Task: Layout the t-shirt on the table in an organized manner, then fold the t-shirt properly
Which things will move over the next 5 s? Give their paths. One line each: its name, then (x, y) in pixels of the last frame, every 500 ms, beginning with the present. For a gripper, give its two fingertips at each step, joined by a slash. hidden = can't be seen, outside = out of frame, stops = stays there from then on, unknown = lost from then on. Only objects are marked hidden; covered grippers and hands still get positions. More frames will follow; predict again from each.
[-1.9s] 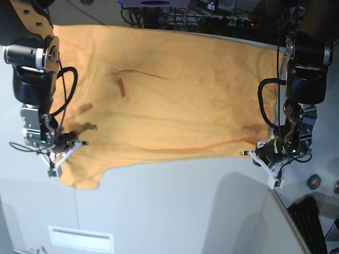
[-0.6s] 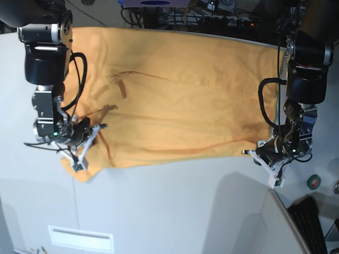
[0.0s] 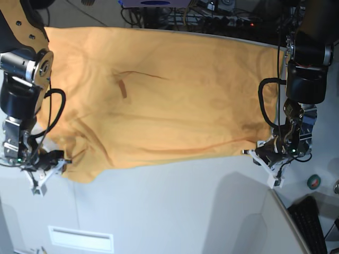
orange t-shirt: (151, 98) (151, 98) (151, 98) (151, 98) (151, 99) (150, 101) (149, 98) (148, 95) (146, 87) (148, 81) (150, 76)
robot's left gripper: (256, 161)/(255, 161) (257, 161)/(255, 161) (257, 160)/(255, 160) (257, 160)/(255, 160) (257, 163)/(255, 163) (254, 167)/(252, 167) (268, 157)/(266, 157) (263, 147)/(262, 146) (263, 135)/(262, 135) (275, 132)/(273, 132) (279, 107)/(277, 107)
robot's right gripper: (62, 172)/(51, 170) (64, 164)/(50, 160) (66, 162)/(52, 157) (60, 159)/(58, 158) (54, 170)/(53, 170) (48, 173)/(47, 173) (42, 170)/(41, 170) (36, 153)/(35, 153) (36, 119)/(35, 119) (37, 103)/(36, 103) (35, 93)/(34, 93)

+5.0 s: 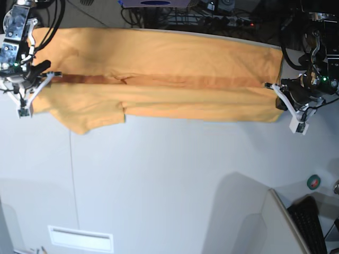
orange t-shirt: (150, 76) (150, 75) (151, 74) (150, 74) (150, 86) (145, 104) (142, 115) stops
robot's left gripper: (279, 107)/(277, 107) (275, 96)/(274, 96) (275, 91)/(273, 90) (294, 98)/(273, 95) (254, 93)/(254, 93) (248, 130)/(248, 130) (291, 129)/(291, 129) (298, 107)/(298, 107) (298, 107)/(298, 107) (298, 108)/(298, 108) (296, 103)/(296, 103)
robot's right gripper: (35, 93)/(34, 93) (39, 79)/(38, 79) (39, 82)/(38, 82) (39, 87)/(28, 87) (45, 98)/(45, 98) (42, 122)/(41, 122) (57, 166)/(39, 164) (66, 164)/(50, 161) (60, 159)/(60, 158) (57, 160)/(56, 160) (56, 144)/(56, 144)

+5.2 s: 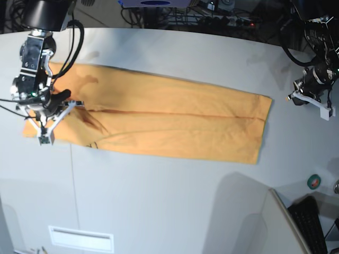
robot's left gripper: (296, 103)/(296, 103) (296, 107)/(296, 107) (296, 106)/(295, 106) (295, 106)/(295, 106) (297, 106)/(297, 106) (292, 108)/(292, 108) (297, 116)/(276, 125) (267, 130)/(251, 137) (261, 127)/(258, 129) (288, 128)/(286, 129) (265, 134)/(263, 134)
robot's right gripper: (59, 122)/(59, 122) (61, 127)/(50, 126) (59, 118)/(58, 118) (58, 121)/(58, 121) (93, 128)/(92, 128) (94, 128)/(94, 128) (71, 141)/(70, 141) (72, 139)/(72, 139) (72, 139)/(72, 139) (67, 136)/(66, 136) (67, 136)/(67, 136)

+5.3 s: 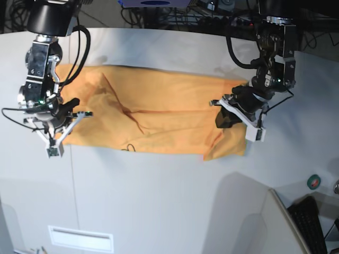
orange t-shirt: (150, 112) (144, 111) (141, 111) (141, 111) (141, 111) (141, 111) (141, 111) (141, 111) (141, 111) (139, 111) (135, 111)
robot's left gripper: (221, 127)/(219, 127) (188, 131)/(186, 130) (170, 126)/(167, 125) (170, 121)/(167, 120) (170, 123)/(168, 123) (170, 123)/(167, 123) (146, 114)/(128, 105) (246, 130)/(246, 130) (251, 119)/(251, 119) (220, 126)/(220, 126) (217, 129)/(217, 129)
robot's right gripper: (67, 136)/(67, 136) (60, 134)/(59, 134) (60, 134)/(60, 134) (60, 134)/(60, 134) (60, 134)/(60, 134) (60, 134)/(60, 134) (60, 134)/(60, 134) (49, 143)/(34, 130) (68, 124)/(55, 112) (78, 117)/(66, 110) (76, 112)/(74, 110)

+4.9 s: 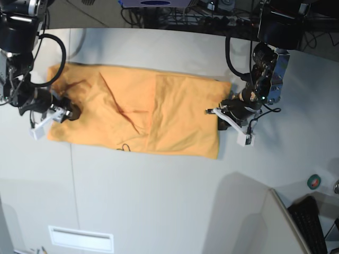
orange t-shirt: (137, 111) (130, 111) (122, 118) (133, 118) (144, 118) (148, 118) (150, 118) (152, 119) stops
robot's left gripper: (217, 129)/(217, 129) (200, 124)/(200, 124) (184, 134)/(184, 134) (170, 128)/(170, 128) (173, 129)/(173, 129) (175, 133)/(175, 133) (175, 134)/(175, 134) (183, 138)/(183, 138) (215, 120)/(215, 120) (261, 101)/(261, 101) (262, 106)/(262, 106)
robot's right gripper: (78, 117)/(68, 111) (69, 113)/(68, 113) (71, 135)/(70, 135) (107, 140)/(106, 140) (142, 139)/(141, 139) (156, 136)/(155, 136) (166, 138)/(165, 138) (170, 140)/(169, 140) (169, 138)/(168, 138) (181, 143)/(167, 140) (180, 161)/(160, 162)

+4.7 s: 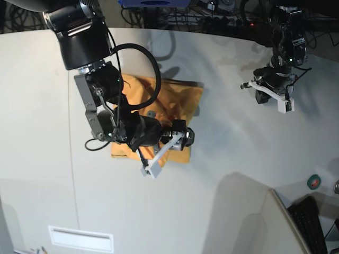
orange t-shirt: (154, 119) (154, 119) (154, 119) (154, 119) (156, 118) (157, 117) (157, 117) (157, 117) (157, 117) (162, 114) (176, 101)
robot's left gripper: (259, 102)/(259, 102) (264, 106)/(264, 106) (264, 105)/(264, 105) (263, 106)/(263, 106) (264, 107)/(264, 107) (264, 107)/(264, 107) (261, 105)/(261, 105) (240, 129)/(221, 130) (206, 132)/(178, 134) (187, 124)/(182, 123) (191, 113)/(191, 109)
robot's right gripper: (188, 145)/(171, 142) (148, 152)/(146, 152) (99, 161)/(98, 161) (138, 136)/(138, 136) (185, 105)/(185, 105) (172, 154)/(172, 154) (187, 165)/(187, 165) (118, 170)/(118, 170) (98, 154)/(98, 154) (95, 155)/(95, 155) (70, 149)/(70, 149)

